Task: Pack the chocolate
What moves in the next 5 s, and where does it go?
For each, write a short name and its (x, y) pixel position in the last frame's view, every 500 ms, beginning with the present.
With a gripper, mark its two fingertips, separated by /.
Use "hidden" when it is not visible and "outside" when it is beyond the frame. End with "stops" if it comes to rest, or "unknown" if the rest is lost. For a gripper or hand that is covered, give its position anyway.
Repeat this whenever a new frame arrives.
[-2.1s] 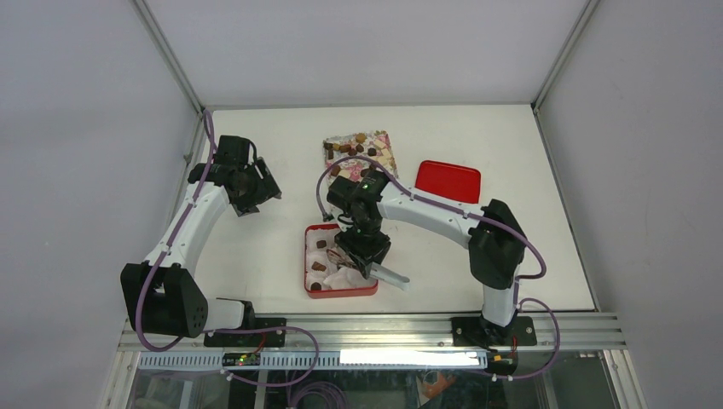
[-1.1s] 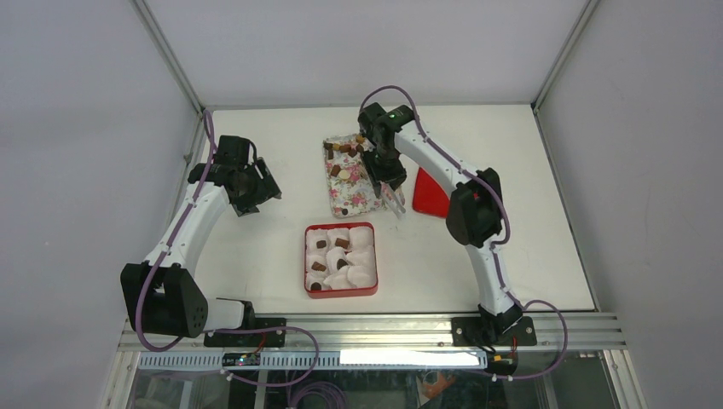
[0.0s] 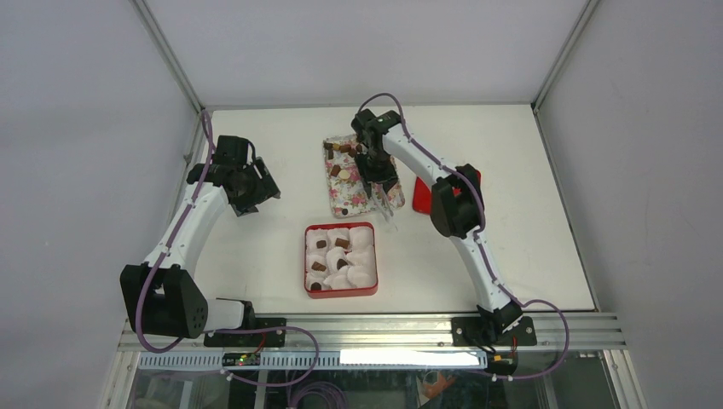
metal tongs: (378, 194) (377, 195) (381, 197) (379, 212) (378, 230) (376, 247) (379, 270) (381, 285) (386, 271) (394, 239) (402, 207)
robot's right gripper: (371, 196)/(384, 193) (371, 197)/(381, 195) (375, 205)/(388, 201) (386, 211)/(395, 207) (387, 205)/(395, 202) (373, 246)/(380, 240) (376, 286)/(382, 280) (379, 296)/(385, 289) (379, 296)/(385, 288) (375, 288)/(381, 281) (393, 205)/(403, 203)

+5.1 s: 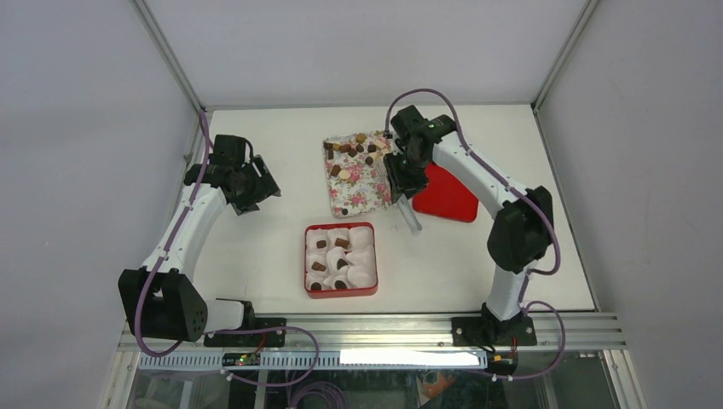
metal tongs: (403, 202) (394, 190) (394, 191) (393, 189) (393, 193) (395, 224) (391, 258) (387, 259) (387, 256) (393, 216) (393, 186)
cream square chocolate: (382, 160) hidden hidden hidden hidden hidden hidden (360, 236) stops
robot's right gripper: (394, 201)/(403, 199) (388, 192)/(399, 190) (391, 194)/(404, 192) (389, 188)/(402, 185) (389, 192)/(397, 190) (390, 227)/(399, 224) (389, 262)/(397, 257) (385, 265)/(393, 260) (383, 266)/(394, 259) (393, 213)/(402, 210) (385, 188)/(394, 185)

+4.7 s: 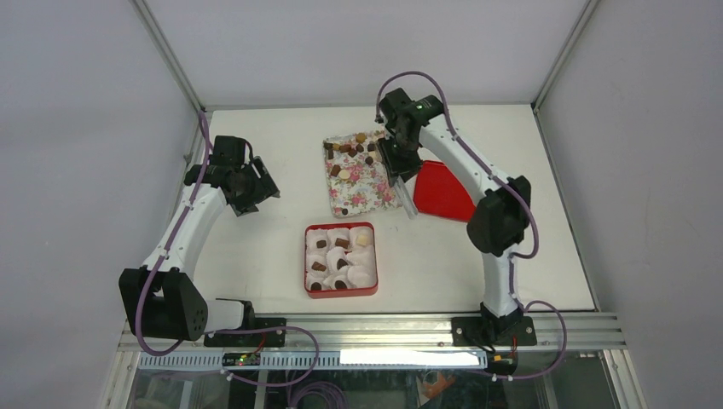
metal tongs: (399, 185) (389, 188) (386, 188) (390, 208) (396, 235) (399, 260) (398, 268) (397, 269) (401, 225) (399, 192) (395, 181)
brown chocolate piece: (369, 160) hidden hidden hidden hidden (366, 236) (364, 247) (361, 256) stops
robot's right gripper: (392, 185)/(401, 183) (384, 192)/(394, 189) (380, 189)/(391, 186) (381, 189)/(388, 187) (396, 207)/(403, 205) (397, 271)/(403, 267) (394, 279)/(401, 274) (394, 279)/(402, 273) (390, 262)/(398, 256) (391, 192)/(399, 189) (391, 185)/(400, 182)

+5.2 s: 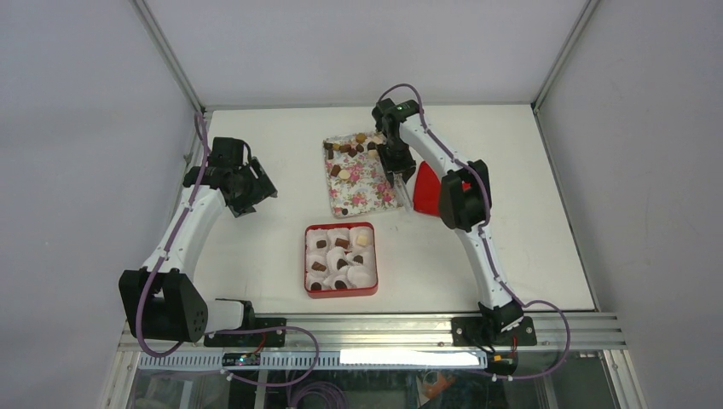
metal tongs: (398, 180) (397, 180) (396, 175) (397, 204) (398, 239) (399, 274) (399, 286) (399, 290) (397, 281) (424, 246) (486, 208)
robot's right gripper: (394, 185)/(404, 183) (392, 183)/(403, 181) (393, 177)/(400, 176) (394, 187)/(401, 185) (390, 234)/(397, 230) (395, 284)/(401, 279) (397, 294)/(403, 289) (397, 295)/(403, 290) (396, 295)/(404, 289) (410, 229)/(416, 227) (486, 206)/(494, 209)

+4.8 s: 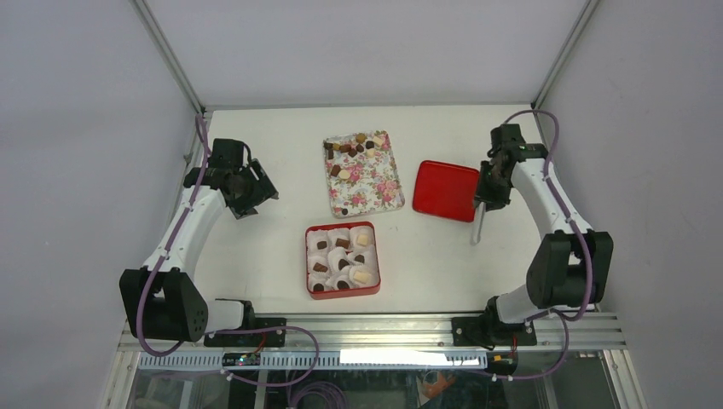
metal tongs: (481, 208) (495, 210) stops
red tin lid: (446, 191) (446, 191) (446, 191) (447, 190) (444, 190) (419, 202) (396, 210) (381, 220) (369, 224) (358, 229) (357, 229)
robot's left gripper: (254, 211)/(275, 197) (254, 211)/(275, 197) (254, 211)/(275, 197) (252, 213)/(274, 198) (252, 214)/(274, 200) (291, 184)/(313, 176) (326, 174)/(338, 193) (335, 178)/(336, 208) (343, 190)/(337, 218) (348, 204)/(344, 215) (348, 203)/(347, 207)
robot's right gripper: (475, 206)/(483, 208) (490, 212)/(505, 217) (444, 164)/(471, 167) (415, 184)/(426, 184) (417, 181)/(417, 181) (405, 182)/(405, 182) (394, 210)/(394, 210) (392, 220)/(392, 220) (385, 228)/(385, 228) (375, 224)/(375, 224) (379, 213)/(380, 211)

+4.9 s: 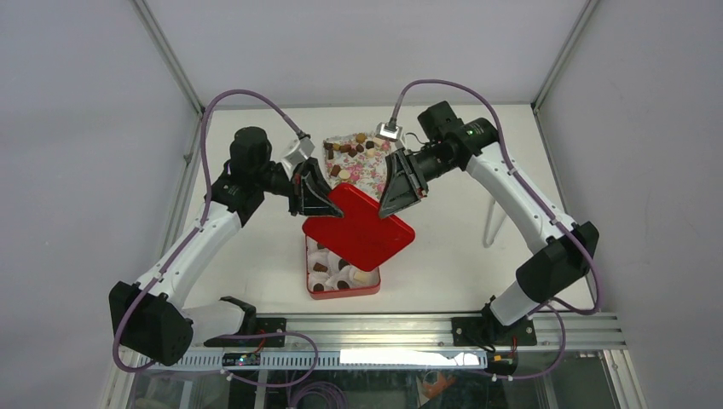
red tin lid: (358, 227) (353, 233) (352, 225) (351, 215) (339, 191) (327, 179) (326, 196) (337, 215) (345, 231) (343, 239) (341, 246)
robot's left gripper: (347, 208)/(345, 212) (345, 207)/(345, 210) (345, 216)/(344, 217) (322, 189)/(334, 196) (296, 197)/(306, 183) (302, 181)/(304, 175) (306, 193)/(306, 191) (322, 218)/(323, 217) (326, 226)/(328, 224) (326, 245)/(330, 240) (318, 259)/(331, 246)
robot's right gripper: (379, 216)/(377, 215) (380, 205)/(387, 202) (363, 226)/(364, 225) (370, 219)/(370, 219) (358, 175)/(359, 175) (343, 173)/(343, 174) (347, 196)/(353, 202) (362, 226)/(370, 230) (366, 238)/(374, 241) stops

